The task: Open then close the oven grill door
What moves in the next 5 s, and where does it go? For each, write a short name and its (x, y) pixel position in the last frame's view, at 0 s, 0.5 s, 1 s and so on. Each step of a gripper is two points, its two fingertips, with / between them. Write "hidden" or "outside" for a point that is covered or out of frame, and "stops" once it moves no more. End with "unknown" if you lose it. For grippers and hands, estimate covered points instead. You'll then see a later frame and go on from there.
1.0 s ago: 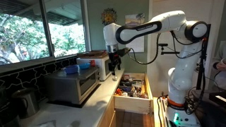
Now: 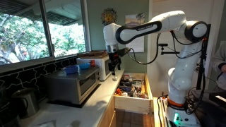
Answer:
gripper: (119, 70)/(114, 75) (113, 66)/(105, 69) (111, 65)/(102, 66) (112, 63)/(102, 63) (110, 65)/(101, 64) (108, 71)/(98, 69) (103, 73)/(95, 69) (100, 76)/(91, 73) (99, 77)/(90, 73) (105, 79)/(96, 77) (112, 76)/(103, 75)

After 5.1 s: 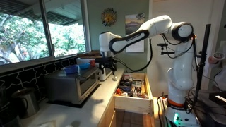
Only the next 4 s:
toaster oven glass door: (89, 84) (89, 84) (89, 84) (89, 84) (89, 84) (91, 86) (92, 88) (94, 90) (96, 92)
gripper: (113, 75)/(104, 74) (104, 73)/(95, 69) (99, 77)/(90, 73) (98, 78)/(90, 74) (102, 80)/(93, 75) (107, 83)/(99, 79) (112, 87)/(103, 83) (115, 87)/(106, 83) (125, 75)/(114, 75)

